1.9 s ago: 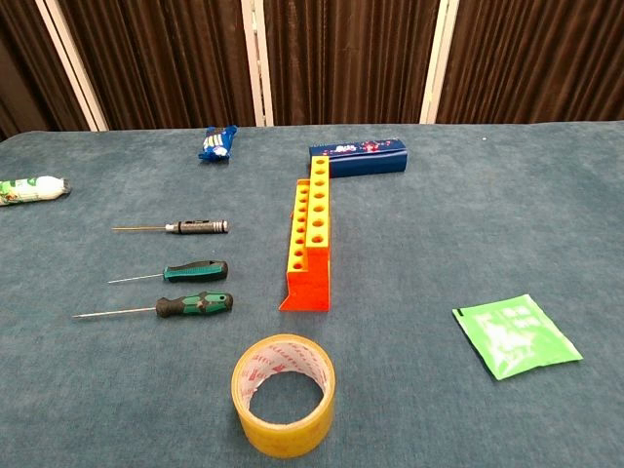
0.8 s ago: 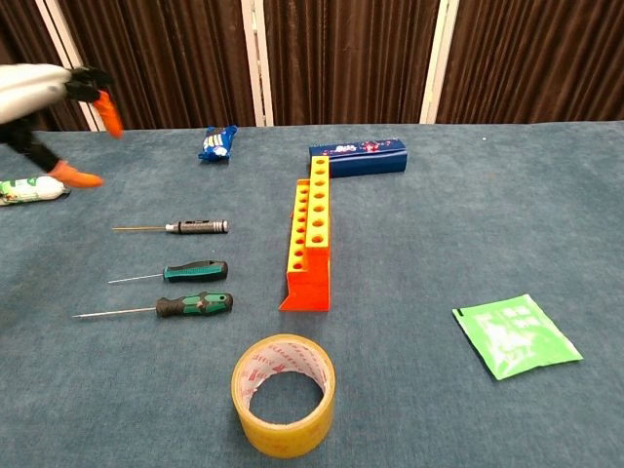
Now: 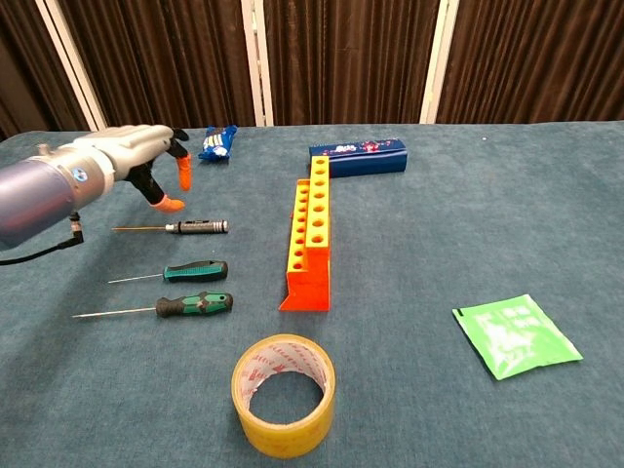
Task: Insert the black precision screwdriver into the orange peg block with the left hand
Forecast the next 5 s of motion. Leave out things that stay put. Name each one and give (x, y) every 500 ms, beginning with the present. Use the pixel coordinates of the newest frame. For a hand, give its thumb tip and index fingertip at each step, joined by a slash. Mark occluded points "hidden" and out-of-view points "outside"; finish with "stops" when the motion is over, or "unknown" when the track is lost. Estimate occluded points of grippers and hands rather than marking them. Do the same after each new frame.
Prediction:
black precision screwdriver: (175, 227) (175, 227) (175, 227) (175, 229) (176, 230) (199, 205) (266, 107) (314, 80) (329, 90) (337, 106) (343, 113)
left robot hand: (182, 205)/(186, 189) (191, 216)/(194, 202) (202, 225)/(205, 211) (207, 231)/(208, 218) (208, 235)/(209, 222) (229, 203)/(230, 189) (285, 86)/(280, 70) (327, 37)/(317, 21) (340, 50)/(331, 35) (348, 68)/(341, 55) (355, 75)/(348, 62)

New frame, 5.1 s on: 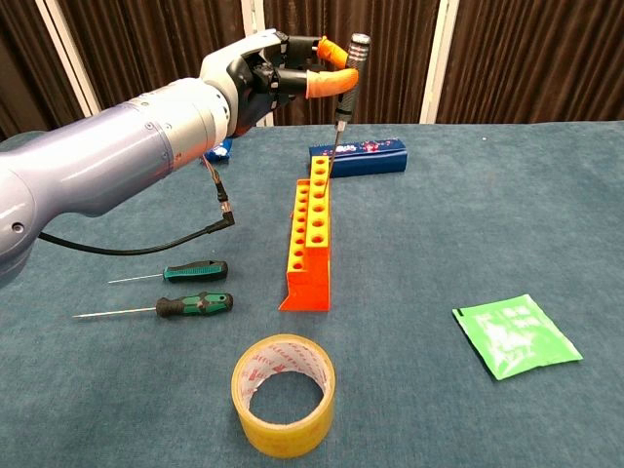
black precision screwdriver: (344, 114) (336, 126) (336, 135) (327, 143) (325, 161) (319, 171) (316, 182) (317, 187) stops
left robot hand: (356, 76)/(349, 63) (348, 90)/(341, 77) (349, 99)/(342, 86) (335, 107)/(328, 93) (332, 126)/(325, 112) (325, 138)/(319, 122) (320, 149)/(313, 133) (321, 154)/(314, 138) (326, 156)/(320, 141) stops

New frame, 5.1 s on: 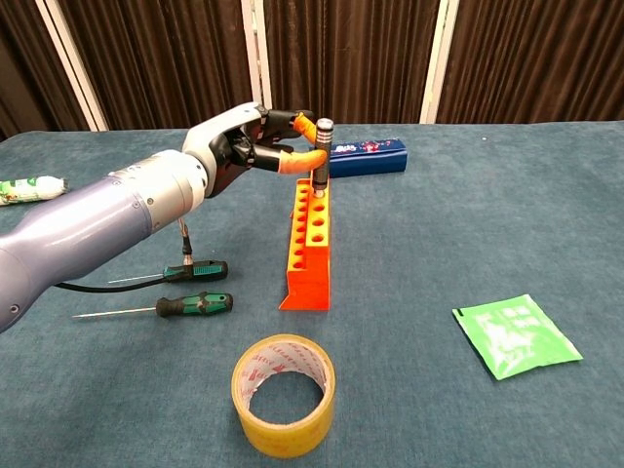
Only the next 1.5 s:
left robot hand: (326, 155)/(319, 140) (323, 167)/(316, 150) (329, 154)/(323, 82) (225, 140)/(226, 34)

